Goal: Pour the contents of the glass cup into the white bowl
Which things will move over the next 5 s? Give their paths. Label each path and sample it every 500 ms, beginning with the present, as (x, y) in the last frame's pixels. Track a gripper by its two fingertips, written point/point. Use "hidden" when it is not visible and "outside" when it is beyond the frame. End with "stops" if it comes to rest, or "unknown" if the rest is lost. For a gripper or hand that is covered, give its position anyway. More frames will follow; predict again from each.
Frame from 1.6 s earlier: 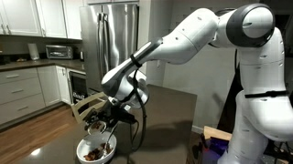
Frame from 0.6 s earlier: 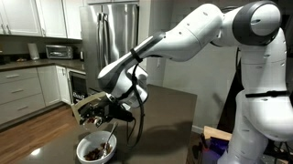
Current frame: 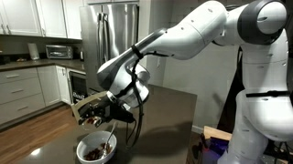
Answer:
clear glass cup: (91, 122) (89, 121) (88, 121) (92, 122) (96, 123) (97, 123) (97, 121) (97, 121) (98, 117) (99, 112) (101, 109)
brown mixed nuts: (91, 120) (93, 133) (94, 145) (95, 151) stops
gripper: (95, 126)/(80, 124) (93, 114)/(78, 113) (86, 117)/(69, 116) (96, 125)/(81, 125) (101, 129)/(86, 129) (101, 127)/(86, 126) (100, 128)/(84, 125) (100, 128)/(85, 125) (101, 126)/(85, 121) (101, 121)/(87, 114) (102, 122)/(87, 114)

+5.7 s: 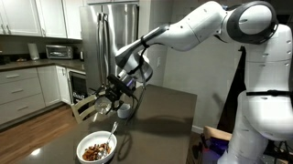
clear glass cup: (103, 105) (106, 99) (109, 94) (116, 89) (125, 88) (133, 87) (137, 89) (137, 94) (137, 98) (138, 101) (139, 103)
gripper: (106, 114)/(94, 105) (107, 108)/(97, 98) (109, 102)/(102, 92) (114, 92)/(111, 83) (121, 89)/(121, 81) (130, 87)/(131, 80) (133, 88)/(136, 82) (132, 95)/(134, 89) (131, 99)/(133, 93) (133, 99)/(136, 95) (134, 101)/(137, 97)

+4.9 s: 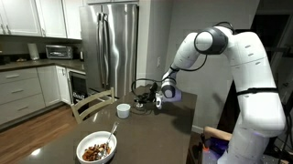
gripper: (134, 101)/(137, 97) (133, 101)/(136, 97) (134, 103)/(137, 99) (136, 106)/(139, 102) (136, 106)/(139, 101) (133, 99)/(136, 94) (130, 94)/(132, 88) (126, 91)/(126, 82) (124, 88)/(120, 76) (123, 86)/(115, 74) (126, 90)/(114, 83)

